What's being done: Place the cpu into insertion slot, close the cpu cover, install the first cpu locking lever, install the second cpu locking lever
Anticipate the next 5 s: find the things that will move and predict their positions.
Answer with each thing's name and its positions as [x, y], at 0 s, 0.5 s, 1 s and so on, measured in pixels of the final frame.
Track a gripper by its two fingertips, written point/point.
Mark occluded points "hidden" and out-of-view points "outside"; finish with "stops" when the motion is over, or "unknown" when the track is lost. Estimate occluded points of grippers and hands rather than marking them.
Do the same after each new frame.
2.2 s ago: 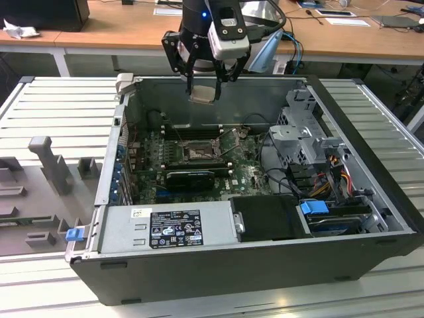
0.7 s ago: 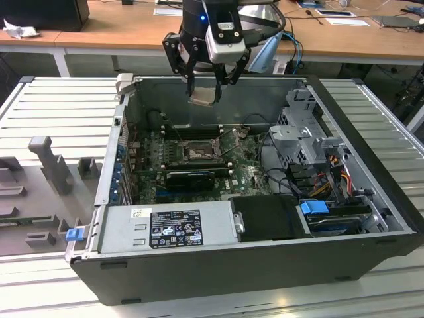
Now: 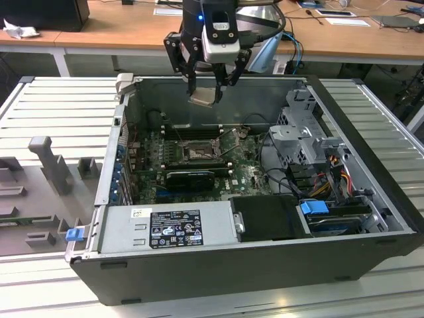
gripper: [216, 101]/[194, 95] [217, 101]/[195, 95] [217, 102]/[195, 95] [217, 103]/[197, 94] [217, 104]/[199, 95] [217, 105]/[200, 95] [217, 106]/[201, 95] [217, 107]/[202, 95] stops

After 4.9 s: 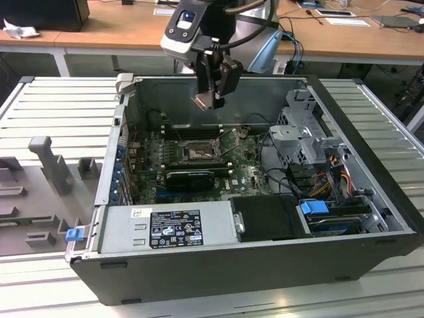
silver square CPU: [209, 99] [209, 100] [210, 100] [210, 101] [210, 103] [211, 105] [211, 107] [211, 108] [210, 110] [210, 112] [210, 114]
gripper: [217, 108]/[204, 95] [216, 109]/[205, 95] [216, 109]/[206, 96] [216, 110]/[207, 96] [215, 111]/[208, 97] [214, 114]/[210, 99] [214, 115]/[210, 101] [213, 117]/[210, 103] [213, 119]/[209, 105] [213, 121]/[209, 107] [213, 123]/[209, 108]

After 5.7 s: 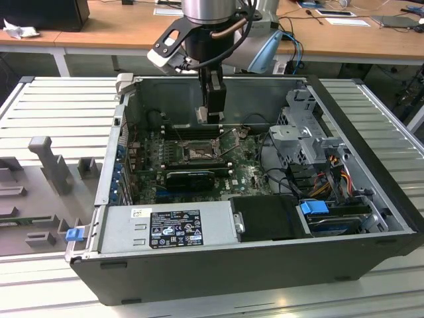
silver square CPU: [210, 115] [210, 116] [209, 117] [209, 118] [209, 119] [209, 121] [209, 122] [209, 123] [209, 124] stops
gripper: [213, 124]/[209, 109] [213, 125]/[209, 110] [212, 126]/[209, 111] [212, 127]/[209, 112] [212, 129]/[209, 114] [212, 130]/[209, 115] [212, 131]/[209, 117] [212, 132]/[209, 118] [211, 133]/[209, 118] stops

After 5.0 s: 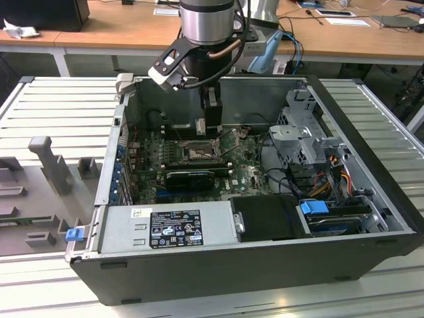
silver square CPU: [209, 127] [209, 128] [209, 129] [209, 131] [208, 133] [208, 134] [208, 137] [207, 139] [207, 140] stops
gripper: [211, 136]/[209, 121] [211, 137]/[209, 123] [211, 139]/[209, 124] [211, 140]/[209, 125] [210, 142]/[208, 128] [210, 144]/[208, 130] [209, 146]/[208, 132] [209, 147]/[208, 133] [209, 150]/[207, 135] stops

